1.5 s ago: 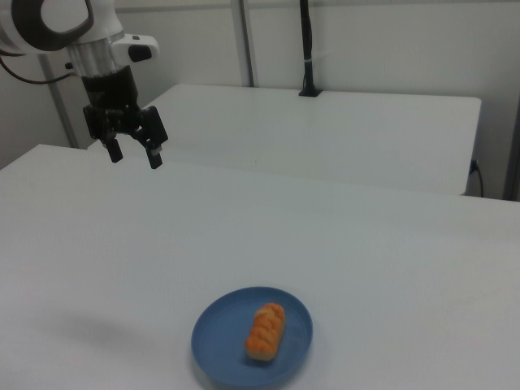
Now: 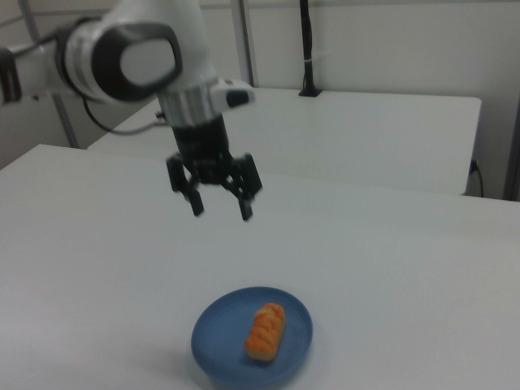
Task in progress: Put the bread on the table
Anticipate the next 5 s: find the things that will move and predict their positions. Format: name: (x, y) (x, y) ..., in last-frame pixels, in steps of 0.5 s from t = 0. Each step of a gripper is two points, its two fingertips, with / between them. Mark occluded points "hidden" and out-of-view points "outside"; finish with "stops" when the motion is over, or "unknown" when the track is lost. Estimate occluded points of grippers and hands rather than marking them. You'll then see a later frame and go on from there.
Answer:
golden bread roll: (265, 331) (265, 331) (265, 331) (263, 331) (263, 330) (234, 292) (205, 254) (160, 242) (109, 246) (65, 277) (57, 291)
gripper: (248, 217)/(203, 213) (280, 294)/(236, 287) (287, 328)/(244, 320) (280, 340)/(253, 335) (268, 337)/(263, 336) (254, 311)/(249, 310) (212, 260)/(208, 260) (158, 238)/(154, 238) (111, 251)/(108, 250) (69, 284)/(65, 284) (58, 305)/(53, 304)

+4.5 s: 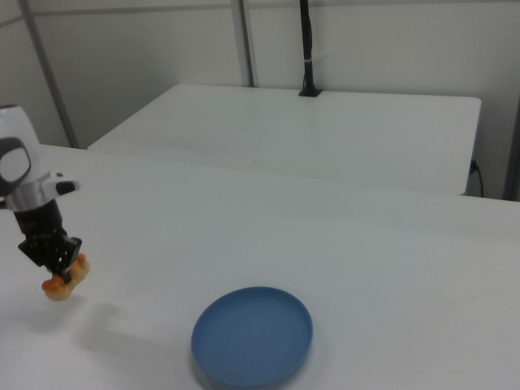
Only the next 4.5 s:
golden bread roll: (66, 276) (58, 290) (50, 302) (41, 297) (41, 296) (48, 299) stops
gripper: (70, 281)/(66, 281) (58, 304)/(53, 303) (54, 306)/(48, 305) (49, 300)/(41, 299) (44, 300)/(32, 299) (53, 286)/(22, 282) (71, 262)/(41, 257) (119, 214)/(86, 209) (146, 178)/(109, 172) (154, 166)/(118, 160)

